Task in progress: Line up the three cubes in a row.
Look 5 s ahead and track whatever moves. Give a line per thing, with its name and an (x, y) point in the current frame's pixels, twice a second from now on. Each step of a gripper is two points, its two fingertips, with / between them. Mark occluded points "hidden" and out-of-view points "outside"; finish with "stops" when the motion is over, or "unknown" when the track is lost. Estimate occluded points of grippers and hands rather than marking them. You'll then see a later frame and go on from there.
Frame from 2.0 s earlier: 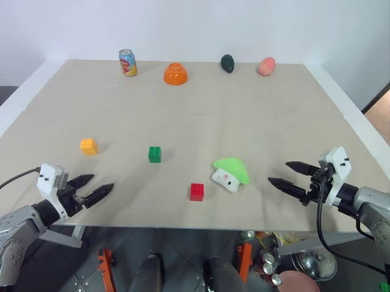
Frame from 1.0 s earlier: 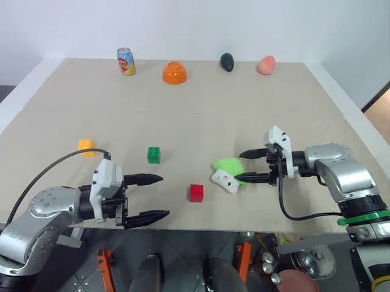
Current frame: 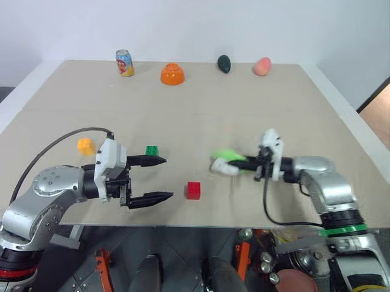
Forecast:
green and white mushroom plush toy: (230, 163) (271, 135) (281, 133) (280, 134) (280, 134) (281, 134) (280, 134) (280, 134) (282, 134) (275, 133) (277, 133)
red cube block: (193, 190) (191, 190) (191, 190) (191, 190) (190, 190) (190, 190) (190, 190) (190, 189) (195, 184) (229, 168) (216, 167)
green cube block: (152, 153) (149, 154) (148, 154) stops
yellow cube block: (87, 146) (82, 148) (81, 148) (81, 148) (80, 148) (80, 148) (80, 148) (80, 148) (82, 147) (76, 150) (78, 149)
left gripper: (167, 161)/(174, 193) (173, 161)/(178, 192) (174, 165)/(180, 195) (160, 169)/(166, 196) (148, 170)/(157, 196) (141, 181)/(149, 209) (143, 181)/(150, 209) (143, 180)/(151, 209) (144, 179)/(152, 207) (159, 179)/(165, 209) (147, 183)/(155, 213)
right gripper: (233, 157)/(227, 162) (270, 131)/(265, 135) (293, 119)/(272, 117) (260, 112)/(240, 131) (222, 176)/(221, 206) (205, 173)/(204, 201) (197, 175)/(195, 202) (192, 178)/(191, 201) (197, 180)/(196, 193) (231, 164)/(230, 177) (218, 162)/(217, 176)

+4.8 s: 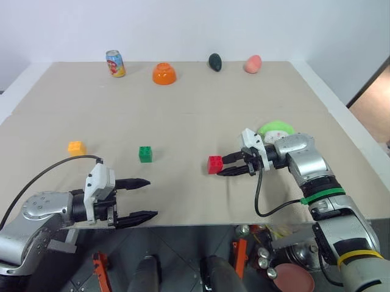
green cube block: (146, 154) (146, 154) (145, 154) (146, 154) (146, 154) (147, 153) (146, 153) (157, 156) (179, 166) (188, 171) (189, 170)
left gripper: (151, 182)/(158, 212) (141, 183)/(151, 213) (145, 182)/(154, 212) (131, 175)/(146, 195) (117, 168)/(138, 178) (126, 160)/(148, 166) (134, 153)/(155, 155) (152, 154)/(166, 160) (177, 161)/(186, 173) (187, 165)/(193, 179) (188, 165)/(195, 178)
right gripper: (218, 161)/(216, 174) (219, 165)/(218, 178) (219, 160)/(219, 180) (222, 137)/(220, 161) (224, 114)/(221, 142) (214, 130)/(211, 159) (211, 134)/(207, 163) (216, 136)/(211, 163) (232, 136)/(222, 164) (242, 134)/(230, 161) (244, 132)/(231, 160)

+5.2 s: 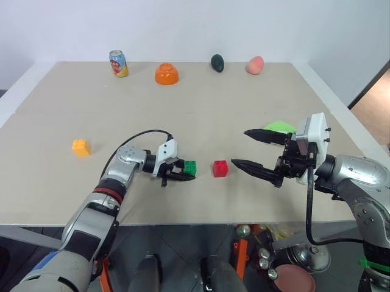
yellow cube block: (81, 147) (80, 148) (78, 148) (76, 149) (79, 148) (79, 147) (79, 147) (78, 146) (107, 153) (139, 163) (157, 170)
left gripper: (189, 164)/(196, 178) (194, 160)/(195, 184) (153, 158)/(163, 174) (112, 155)/(131, 165) (62, 167)/(93, 167) (60, 159)/(90, 158) (65, 148)/(93, 148) (70, 148)/(87, 148) (101, 152)/(114, 157) (136, 159)/(144, 170) (157, 165)/(161, 180)
right gripper: (244, 132)/(230, 160) (243, 130)/(230, 158) (222, 123)/(210, 150) (200, 117)/(190, 143) (186, 120)/(177, 145) (187, 121)/(178, 147) (190, 122)/(180, 148) (193, 120)/(182, 146) (207, 128)/(197, 154) (224, 138)/(215, 165) (235, 144)/(226, 171)

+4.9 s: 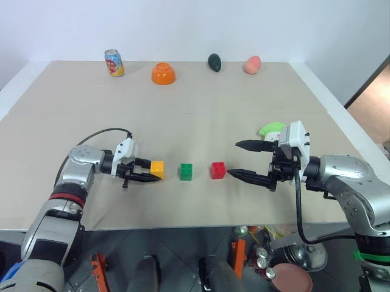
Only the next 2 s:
left gripper: (156, 165)/(161, 179) (159, 164)/(162, 182) (162, 162)/(163, 184) (134, 163)/(132, 187) (94, 168)/(116, 174)
right gripper: (235, 144)/(226, 171) (235, 143)/(226, 170) (234, 140)/(226, 167) (230, 130)/(223, 158) (252, 134)/(233, 147)

